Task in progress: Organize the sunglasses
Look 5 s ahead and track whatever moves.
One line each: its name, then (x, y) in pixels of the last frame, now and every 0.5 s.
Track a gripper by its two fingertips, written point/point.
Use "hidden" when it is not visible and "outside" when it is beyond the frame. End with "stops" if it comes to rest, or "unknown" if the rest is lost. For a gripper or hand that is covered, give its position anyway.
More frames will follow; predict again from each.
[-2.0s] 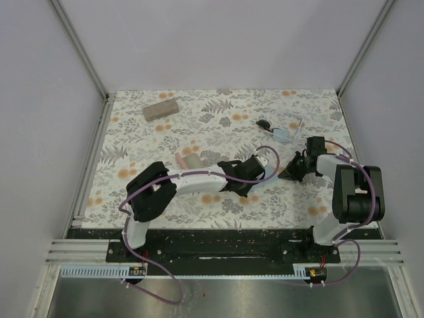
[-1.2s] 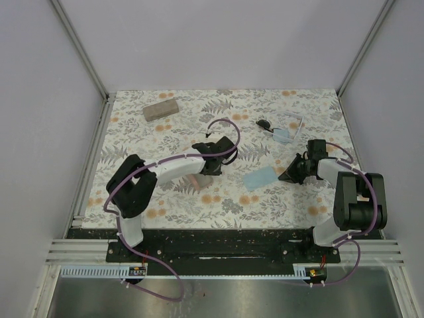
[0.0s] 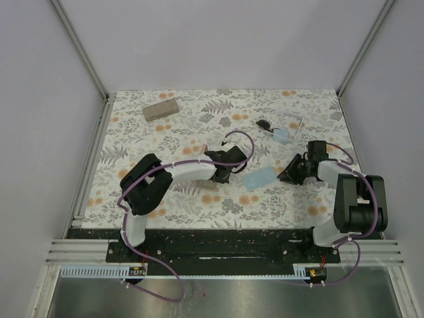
light blue cleaning cloth: (260, 178) (262, 178) (264, 178) (266, 178) hidden (267, 177) (267, 176) (266, 171) (252, 164) (229, 164) (218, 164)
robot's left gripper: (218, 177)/(218, 178) (220, 174)/(226, 176) (240, 177)/(245, 181) (250, 186)/(255, 190) (255, 186)/(260, 191) (255, 186)/(258, 189) (256, 184)/(256, 184) (254, 185)/(254, 185) (246, 176)/(246, 176) (221, 177)/(221, 177) (210, 175)/(210, 175)
robot's right gripper: (278, 176)/(280, 179) (275, 177)/(276, 178) (279, 176)/(279, 176) (280, 176)/(280, 176) (280, 177)/(280, 177) (280, 177)/(280, 177) (280, 177)/(280, 177) (276, 163)/(276, 163) (259, 153)/(259, 153) (230, 151)/(230, 151) (212, 151)/(212, 151)

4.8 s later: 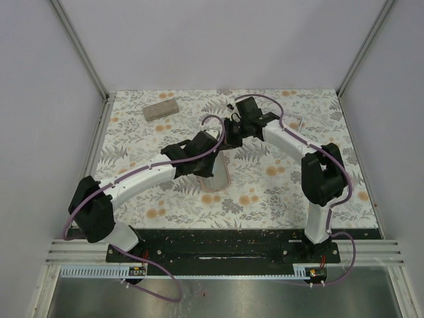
robot's left gripper: (211, 173)/(211, 173) (211, 176)/(211, 176) (216, 178)/(216, 178) (225, 176)/(225, 176) (230, 176)/(230, 176) (232, 173)/(232, 173) (233, 177)/(233, 177) (230, 175)/(236, 175) (229, 160)/(237, 161) (199, 167)/(207, 166) (192, 164)/(201, 161)
robot's right gripper: (216, 149)/(216, 149) (210, 151)/(210, 151) (211, 154)/(211, 154) (218, 154)/(218, 154) (219, 154)/(219, 154) (219, 153)/(219, 153) (220, 156)/(222, 157) (220, 157)/(224, 158) (222, 158)/(227, 159) (222, 152)/(228, 154) (228, 156)/(231, 157)

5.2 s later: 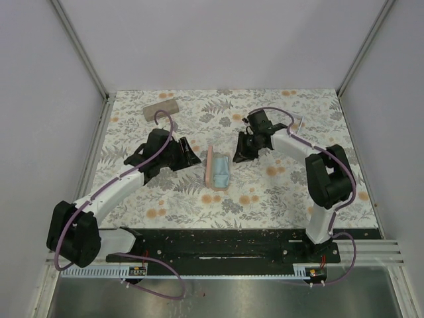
black sunglasses: hidden (268, 127) (268, 127) (268, 127) (268, 126) (270, 124) (270, 125) (264, 130) (251, 143) (238, 153) (239, 153)
robot's left gripper: (191, 164)/(200, 161) (186, 156)/(195, 152) (185, 160)/(195, 156) (188, 158)/(197, 155) stops
robot's right gripper: (234, 161)/(236, 161) (266, 143)/(275, 147) (258, 122)/(270, 123) (265, 129)/(275, 127) (265, 130)/(270, 129) (262, 129)/(269, 127) (257, 103)/(273, 102) (259, 123)/(260, 123) (233, 141)/(242, 138) (226, 139)/(235, 137) (234, 143)/(244, 143)

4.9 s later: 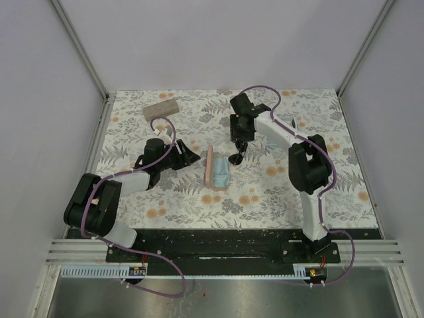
black sunglasses: (238, 153) (239, 153) (239, 154) (237, 155) (229, 158) (222, 165) (220, 170) stops
robot's left gripper: (191, 160)/(199, 157) (191, 160)/(199, 157) (194, 160)/(201, 157) (200, 159)/(205, 157) (200, 159)/(205, 158) (200, 159)/(205, 158) (200, 160)/(205, 158) (201, 159)/(206, 158) (204, 159)/(207, 158) (206, 159)/(208, 158) (208, 158)/(209, 158)
robot's right gripper: (234, 142)/(243, 141) (235, 150)/(244, 151) (240, 151)/(240, 151) (241, 150)/(241, 150) (232, 156)/(232, 156) (224, 163)/(224, 163) (222, 170)/(222, 170) (221, 171)/(223, 171) (219, 167)/(225, 168) (232, 170)/(234, 170) (229, 174)/(230, 174)

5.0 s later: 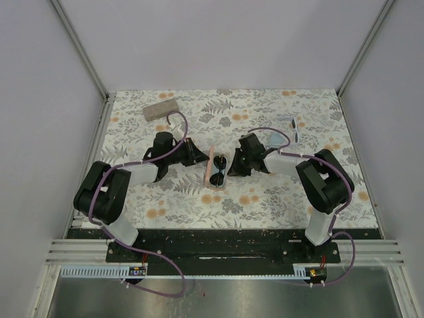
pink glasses case: (217, 170) (217, 168) (217, 168) (217, 168) (208, 167) (184, 168) (175, 176) (171, 180) stops
robot's left gripper: (209, 158)/(209, 158) (221, 163)/(222, 163) (212, 162)/(224, 164) (204, 158)/(224, 165) (206, 164)/(223, 172) (170, 173)/(186, 171) (160, 178)/(181, 171) (169, 178)/(189, 173) (168, 184)/(187, 179) (158, 153)/(177, 141) (144, 118)/(155, 100)
robot's right gripper: (228, 174)/(229, 174) (226, 173)/(227, 173) (238, 168)/(243, 169) (250, 166)/(270, 170) (259, 169)/(279, 175) (260, 172)/(280, 178) (270, 142)/(290, 152) (290, 125)/(307, 133) (291, 121)/(304, 126) (291, 137)/(294, 139) (296, 142)/(298, 143)

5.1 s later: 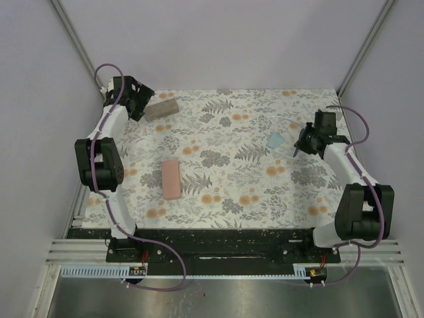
white-framed sunglasses: (289, 138) (286, 144) (285, 143) (283, 144) (282, 144) (282, 144) (281, 147) (273, 160) (256, 172) (246, 175) (244, 172)
grey-brown glasses case: (160, 109) (162, 111) (165, 114) (203, 132) (210, 135) (211, 135) (212, 134) (217, 132) stops
robot's left gripper: (143, 113)/(153, 95) (152, 95)/(157, 79) (159, 107)/(165, 90) (194, 136)/(204, 120) (195, 133)/(213, 125) (197, 134)/(215, 127) (204, 129)/(211, 126) (202, 153)/(219, 151) (199, 142)/(217, 139) (220, 152)/(227, 151) (234, 165)/(239, 165)
robot's right gripper: (295, 145)/(297, 146) (293, 151)/(295, 152) (292, 150)/(295, 151) (290, 151)/(292, 152) (289, 151)/(291, 152) (289, 152)/(291, 153) (289, 154)/(291, 155) (280, 166)/(282, 167) (260, 178)/(262, 179) (253, 180)/(255, 181) (251, 175)/(253, 175)

